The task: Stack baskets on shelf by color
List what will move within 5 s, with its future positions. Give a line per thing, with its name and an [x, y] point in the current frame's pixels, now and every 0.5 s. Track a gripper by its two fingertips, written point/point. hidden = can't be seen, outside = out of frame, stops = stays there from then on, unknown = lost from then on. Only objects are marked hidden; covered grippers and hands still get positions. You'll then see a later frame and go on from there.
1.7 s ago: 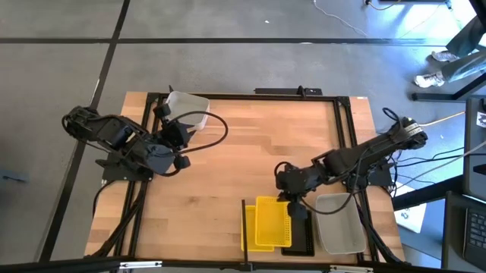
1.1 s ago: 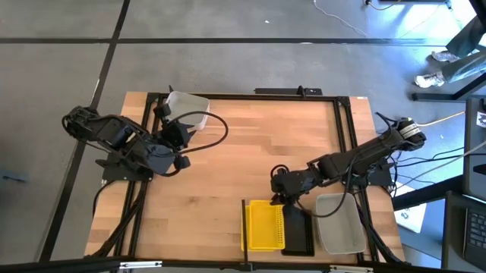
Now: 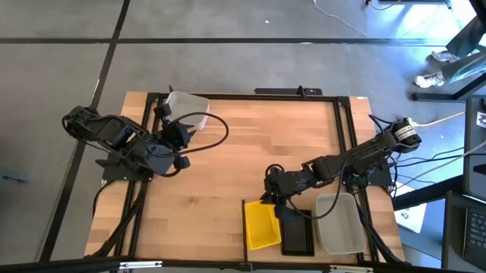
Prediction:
light gray basket: [186, 111] [186, 111] [186, 111] [186, 111] [186, 111] [186, 111] [186, 111] [186, 111] [186, 111] [186, 110] [204, 101]
robot's left gripper: [196, 127]/[197, 131] [196, 127]/[197, 131] [196, 127]/[197, 131] [189, 118]/[191, 120] [186, 105]/[189, 106] [204, 107]/[206, 108] [205, 109]/[207, 110] [206, 105]/[208, 106] [208, 107]/[210, 108] [209, 111]/[210, 112] [214, 111]/[215, 111]
robot's right gripper: [261, 204]/[261, 201] [265, 209]/[265, 206] [266, 205]/[265, 201] [274, 186]/[274, 182] [288, 160]/[287, 156] [305, 148]/[305, 143] [303, 131]/[303, 127] [302, 125]/[303, 121] stops

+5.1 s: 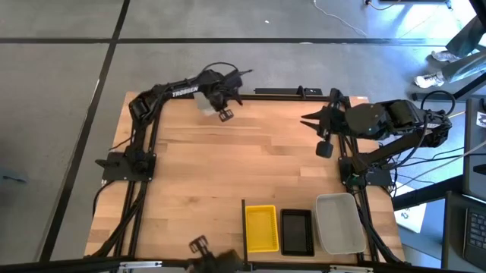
light gray basket: [213, 96] [245, 86] [262, 94] [270, 103] [272, 108] [271, 112] [269, 110] [267, 108] [267, 107] [267, 108] [269, 112]
robot's left gripper: [218, 109]/[218, 109] [247, 108]/[247, 108] [264, 119]/[264, 119] [264, 125]/[264, 125] [266, 132]/[266, 132] [263, 135]/[263, 135] [258, 132]/[258, 132] [257, 129]/[257, 129] [257, 130]/[257, 130] [257, 130]/[257, 130] [260, 133]/[259, 134]
robot's right gripper: [300, 122]/[301, 118] [323, 97]/[326, 93] [327, 103]/[329, 100] [307, 106]/[309, 102] [291, 108]/[293, 106] [290, 105]/[293, 101] [292, 100]/[293, 98] [292, 101]/[296, 96] [295, 99]/[299, 93] [295, 98]/[296, 98] [295, 100]/[295, 100]

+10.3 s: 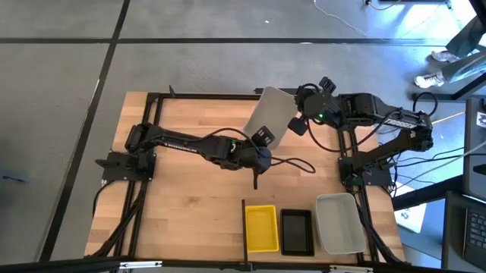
light gray basket: [271, 118] [271, 119] [272, 120] [271, 121] [278, 118] [288, 122] [298, 139] [306, 167] [324, 196] [326, 197] [298, 178]
robot's left gripper: [265, 141]/[262, 143] [265, 156]/[262, 160] [263, 152]/[261, 156] [264, 140]/[262, 144] [264, 143]/[262, 147] [255, 134]/[254, 139] [244, 122]/[245, 128] stops
robot's right gripper: [296, 97]/[296, 97] [296, 97]/[296, 97] [296, 97]/[296, 97] [289, 101]/[289, 101] [294, 99]/[294, 99] [305, 103]/[305, 103] [317, 112]/[317, 112] [319, 134]/[319, 134] [331, 160]/[331, 160] [342, 176]/[342, 176] [346, 183]/[346, 183]

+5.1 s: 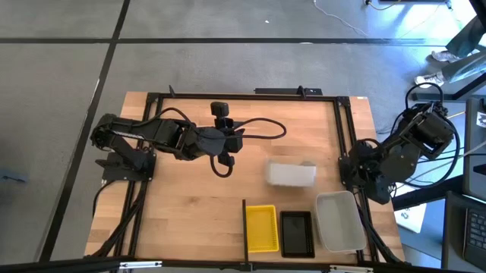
light gray basket: [291, 173] [281, 174] [281, 174] [281, 174] [281, 174] [282, 173] [283, 169] [275, 156] [273, 158] [294, 171] [328, 186]
robot's left gripper: [244, 122]/[245, 128] [244, 122]/[245, 128] [241, 123]/[242, 129] [224, 121]/[225, 126] [208, 113]/[210, 119] [206, 113]/[208, 119] [206, 113]/[208, 119] [206, 113]/[208, 119] [207, 116]/[208, 122] [207, 116]/[208, 122] [210, 111]/[212, 117]
robot's right gripper: [345, 183]/[345, 183] [329, 169]/[329, 169] [299, 169]/[301, 162] [275, 180]/[278, 174] [266, 179]/[269, 174] [261, 181]/[264, 176] [267, 181]/[268, 179] [270, 167]/[270, 167] [270, 179]/[270, 179] [305, 187]/[305, 187] [356, 204]/[356, 204]

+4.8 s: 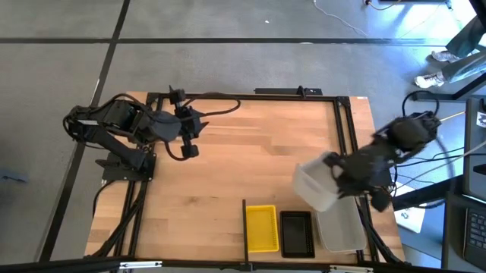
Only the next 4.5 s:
light gray basket: [322, 181] [338, 192] [353, 203] [354, 209] [352, 211] [351, 213] [349, 215] [347, 218] [346, 221] [345, 224]
robot's left gripper: [208, 116]/[209, 121] [214, 112]/[215, 118] stops
robot's right gripper: [337, 198]/[337, 198] [379, 205]/[379, 205] [376, 208]/[376, 208] [375, 216]/[375, 216] [374, 218]/[374, 218] [378, 220]/[376, 220] [376, 224]/[375, 224] [375, 224]/[374, 224] [378, 225]/[374, 225] [361, 213]/[357, 210]

